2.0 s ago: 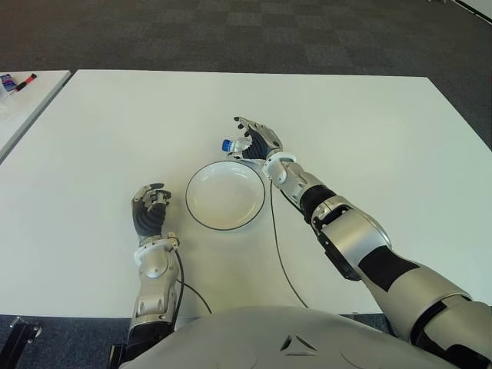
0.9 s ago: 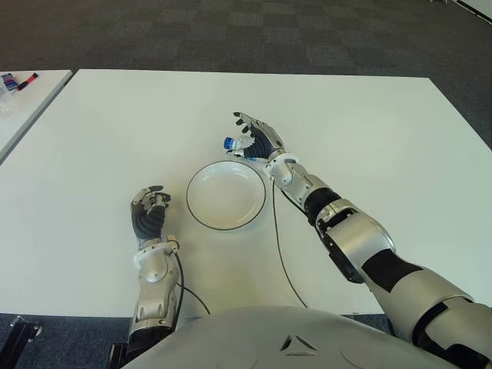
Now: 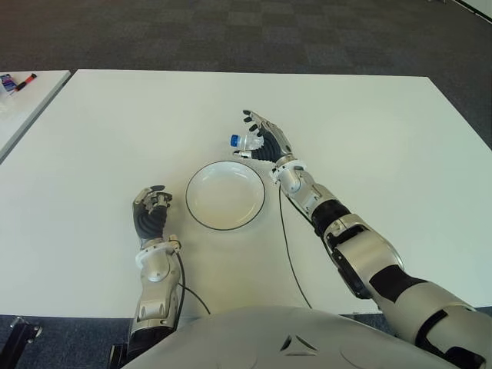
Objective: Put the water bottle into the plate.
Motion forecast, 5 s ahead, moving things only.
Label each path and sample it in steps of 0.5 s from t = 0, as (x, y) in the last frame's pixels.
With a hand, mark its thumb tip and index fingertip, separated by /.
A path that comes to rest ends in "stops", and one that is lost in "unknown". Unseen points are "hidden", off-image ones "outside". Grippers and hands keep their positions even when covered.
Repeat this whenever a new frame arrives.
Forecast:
clear water bottle with blue cap: (260, 145) (261, 144) (259, 147) (259, 147) (259, 147) (259, 147) (260, 146) (259, 149) (256, 153) (252, 156) (250, 156)
right robot hand: (234, 153)/(244, 111) (233, 148)/(244, 104) (234, 144)/(244, 100) (235, 143)/(242, 97) (237, 141)/(245, 97) (241, 148)/(247, 109) (246, 158)/(251, 123) (248, 163)/(251, 131) (248, 165)/(250, 135) (246, 167)/(247, 138) (244, 168)/(245, 139)

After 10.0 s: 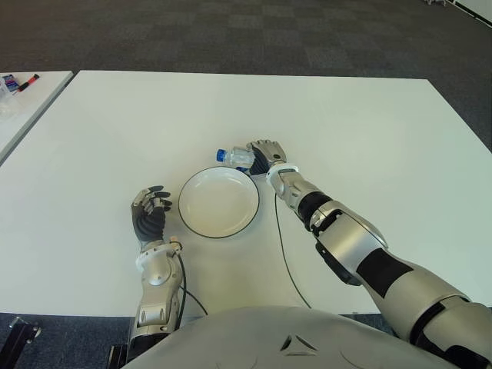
clear water bottle with blue cap: (246, 160) (246, 161) (246, 161) (245, 160) (244, 158) (240, 156) (237, 152) (235, 151) (236, 150) stops
right robot hand: (243, 172)/(247, 146) (243, 173)/(248, 146) (243, 173)/(248, 146) (242, 173)/(248, 145) (240, 172)/(248, 144) (234, 171)/(246, 142) (230, 168)/(243, 139) (226, 166)/(240, 138) (226, 166)/(240, 136) stops

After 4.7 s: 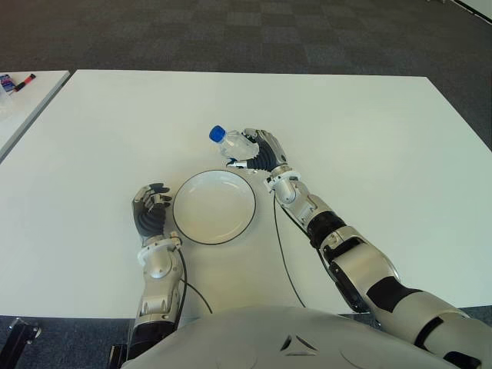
clear water bottle with blue cap: (239, 148) (238, 150) (237, 151) (230, 167) (223, 182) (218, 195) (218, 196) (217, 193) stops
right robot hand: (227, 165)/(242, 133) (224, 168)/(241, 133) (222, 171)/(240, 134) (216, 190)/(232, 147) (209, 208)/(225, 160) (204, 223)/(219, 170) (205, 222)/(219, 173) (206, 218)/(218, 172) (205, 212)/(216, 168) stops

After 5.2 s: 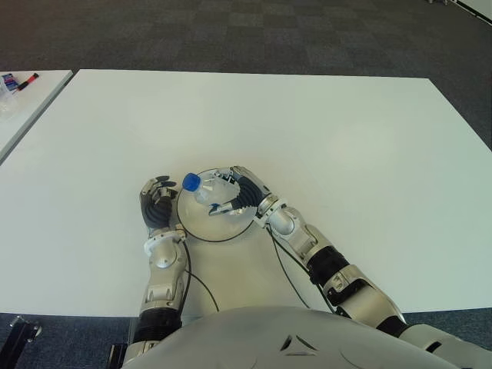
clear water bottle with blue cap: (217, 191) (218, 191) (218, 190) (219, 190) (219, 199) stops
right robot hand: (209, 214)/(215, 171) (210, 213)/(215, 171) (212, 212)/(215, 170) (213, 211)/(214, 170) (211, 205)/(211, 159) (211, 200)/(212, 151) (212, 200)/(214, 150) (217, 195)/(221, 148) (233, 180)/(242, 141) (249, 165)/(263, 134) (263, 168)/(277, 139)

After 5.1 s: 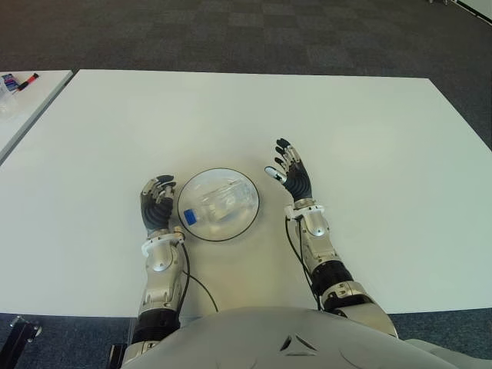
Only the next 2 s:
left robot hand: (169, 187)/(173, 178) (183, 186)/(160, 171) (191, 189)/(153, 171) (193, 195)/(153, 175) (197, 199)/(157, 178)
right robot hand: (265, 169)/(279, 140) (268, 178)/(283, 151) (270, 186)/(284, 160) (269, 194)/(284, 165) (267, 193)/(283, 165)

